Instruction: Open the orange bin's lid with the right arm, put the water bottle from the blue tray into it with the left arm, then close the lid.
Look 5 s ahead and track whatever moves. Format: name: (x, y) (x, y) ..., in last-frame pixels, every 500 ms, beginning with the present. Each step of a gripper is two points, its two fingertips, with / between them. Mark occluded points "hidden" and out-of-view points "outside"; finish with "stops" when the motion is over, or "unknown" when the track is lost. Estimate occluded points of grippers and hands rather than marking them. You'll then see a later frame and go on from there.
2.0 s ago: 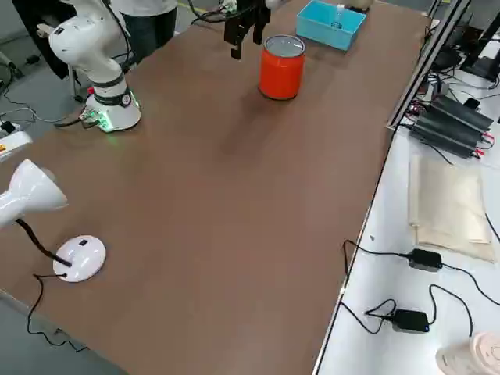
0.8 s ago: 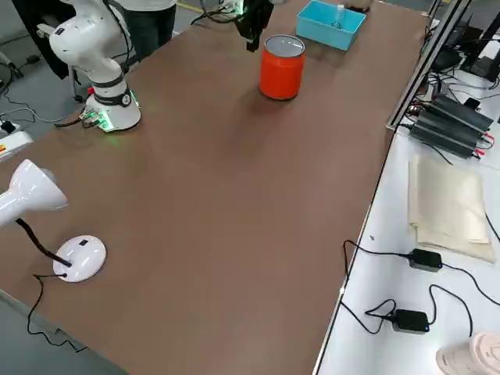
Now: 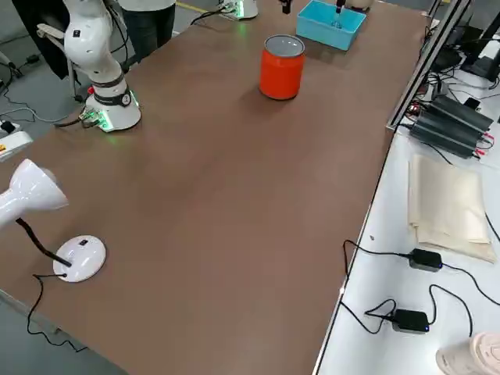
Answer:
clear water bottle: (337, 20) (337, 20) (337, 20) hidden hidden hidden hidden hidden (298, 30) (290, 34) (284, 36)
robot's left gripper: (340, 15)/(345, 8) (340, 19)/(344, 13) (342, 17)/(344, 14) outside outside outside outside outside outside (305, 5)/(303, 3) (304, 10)/(301, 7)
robot's right gripper: (286, 13)/(287, 13) (287, 23)/(287, 22) (292, 35)/(292, 34) (293, 43)/(293, 43) (294, 45)/(294, 45) (295, 35)/(295, 35) (296, 18)/(297, 18) (294, 24)/(295, 24) stops

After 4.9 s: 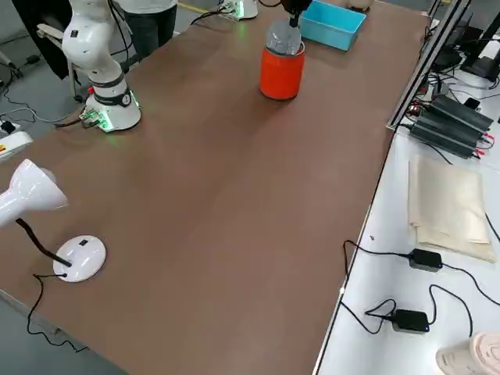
robot's left gripper: (303, 10)/(300, 7) (327, 1)/outside outside outside outside outside outside stops
robot's right gripper: (293, 27)/(294, 26) (294, 26)/(294, 26) (290, 26)/(290, 26) (285, 27)/(285, 26) (285, 33)/(286, 33) (287, 42)/(287, 42) (288, 45)/(288, 45) (288, 45)/(288, 45) (288, 45)/(289, 45) (293, 34)/(293, 34) (283, 29)/(284, 29)

